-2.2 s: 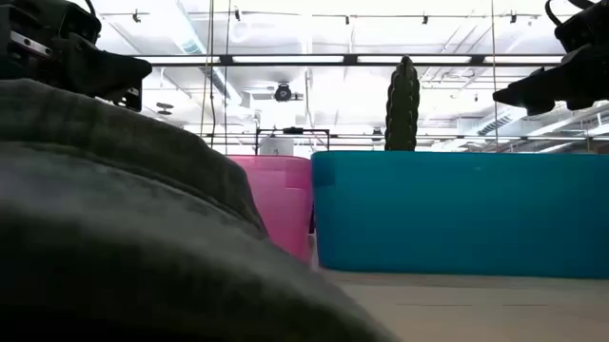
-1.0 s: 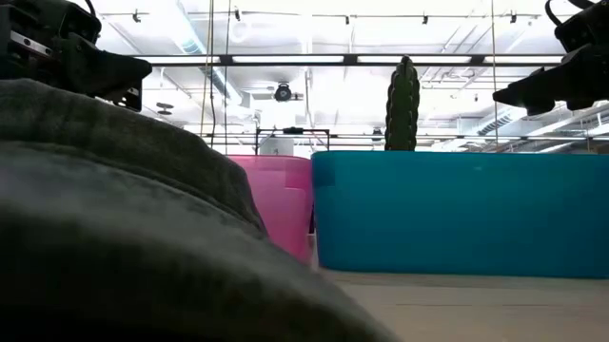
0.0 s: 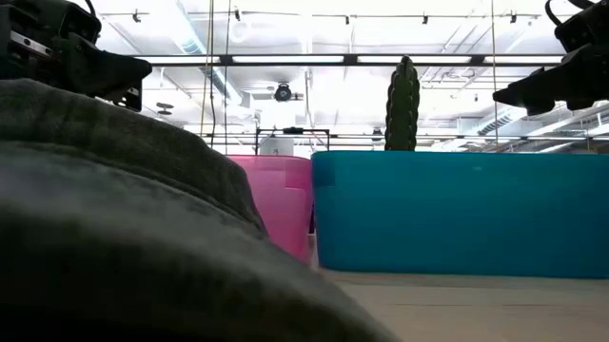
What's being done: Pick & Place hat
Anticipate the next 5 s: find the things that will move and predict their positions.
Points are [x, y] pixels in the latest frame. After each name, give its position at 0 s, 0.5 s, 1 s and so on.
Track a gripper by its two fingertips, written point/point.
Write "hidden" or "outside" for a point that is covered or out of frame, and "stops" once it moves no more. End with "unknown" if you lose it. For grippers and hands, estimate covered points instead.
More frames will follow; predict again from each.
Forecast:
robot's right gripper: [503, 91]/[489, 98] [503, 91]/[489, 98] [503, 91]/[489, 98] [502, 91]/[488, 89] outside outside outside outside outside outside outside

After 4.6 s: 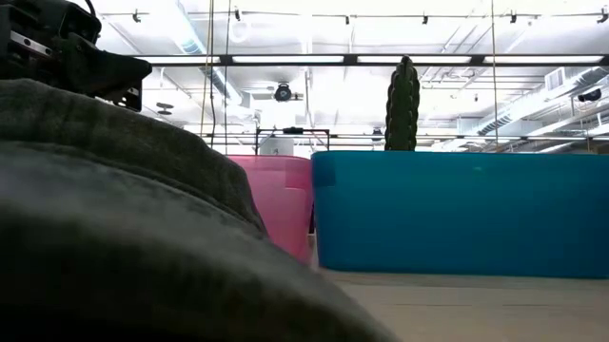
black cap: hidden hidden hidden hidden hidden hidden hidden hidden hidden [559, 61] [485, 63]
robot's right gripper: outside outside outside outside outside outside outside outside outside [588, 6]/[587, 6] [439, 59]/[439, 59]

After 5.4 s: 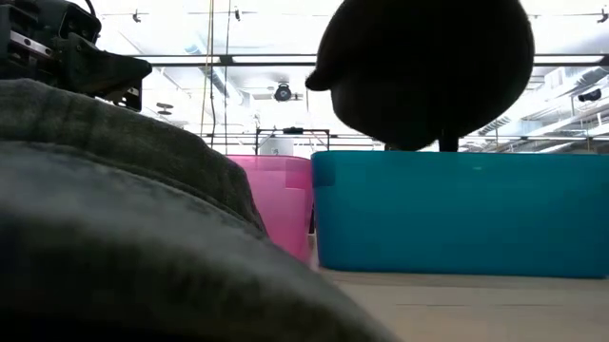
olive green cap: [133, 220] [133, 220] [133, 220] [133, 220] [133, 220] [133, 220] [133, 220] [133, 220] [143, 213] [160, 201] [199, 69]
black cap: [425, 65] [429, 131] hidden hidden hidden hidden hidden hidden hidden hidden hidden
blue plastic bin: [466, 214] [466, 214] [466, 214] [466, 214] [466, 214] [466, 214] [466, 214] [466, 214] [471, 217] [480, 223] [471, 218]
robot's right gripper: [406, 44]/[406, 44] [408, 72]/[407, 75] [397, 59]/[394, 67] outside/[332, 14] outside/[291, 10] outside/[215, 34] [160, 71]/[152, 131] [89, 79]/[95, 153] [108, 116]/[110, 160] [118, 39]/[117, 49] outside

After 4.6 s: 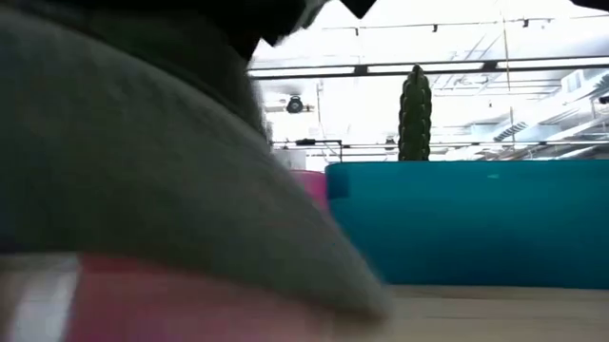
olive green cap: [147, 157] [212, 47] hidden [404, 42] [405, 69] [406, 115] [402, 158] hidden [400, 192] stops
blue plastic bin: [478, 223] [469, 217] [465, 215] [465, 215] [465, 215] [465, 215] [465, 215] [472, 215] stops
robot's right gripper: [102, 11]/[101, 20] outside outside outside [417, 73]/[417, 74] [406, 110]/[406, 111] [402, 131]/[402, 132] [408, 171]/[408, 172] [406, 160]/[403, 166] [403, 123]/[392, 148] [386, 87]/[378, 119]

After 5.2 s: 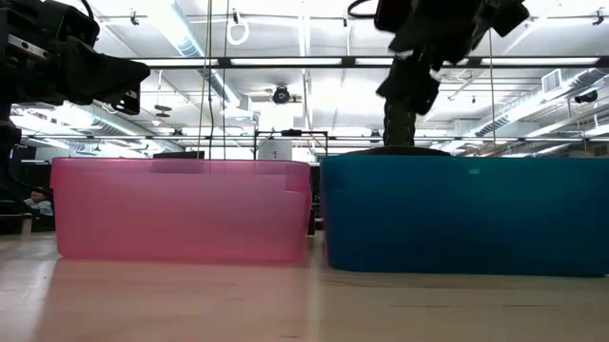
dark grey flat cap: hidden hidden hidden hidden hidden hidden hidden hidden [493, 148] [441, 125] [397, 167]
robot's right gripper: [392, 55]/[380, 93] [407, 49]/[407, 76] [438, 111]/[431, 118] [455, 149]/[450, 148] [447, 187]/[441, 186] [452, 205]/[446, 204] [465, 206]/[464, 206] [500, 177]/[500, 178] [470, 74]/[470, 75] [426, 64]/[426, 64] [412, 179]/[412, 179]

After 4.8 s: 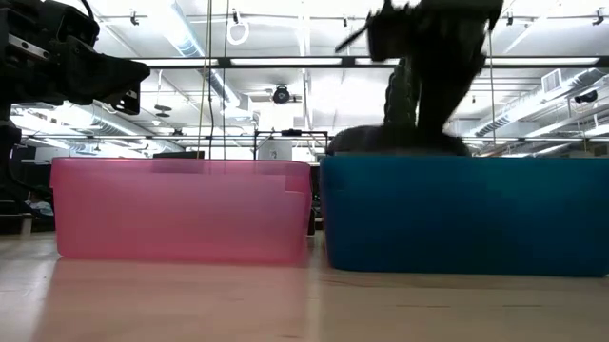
dark grey flat cap: [403, 160] [388, 179] [392, 171] stops
robot's left gripper: [148, 69]/[145, 67] [148, 69]/[145, 67] [148, 69]/[145, 67] [148, 69]/[145, 67] [148, 69]/[145, 67] [148, 67]/[145, 66] [148, 63]/[145, 61] [148, 60]/[145, 57] [137, 68]/[134, 65] [142, 75]/[139, 72] [135, 13]/[131, 9]
robot's right gripper: [418, 140]/[418, 140] [412, 188]/[412, 189] [414, 158]/[413, 165] [399, 82]/[395, 98] outside outside outside outside [503, 48]/[488, 58] [496, 84]/[483, 90] [497, 83]/[483, 90]

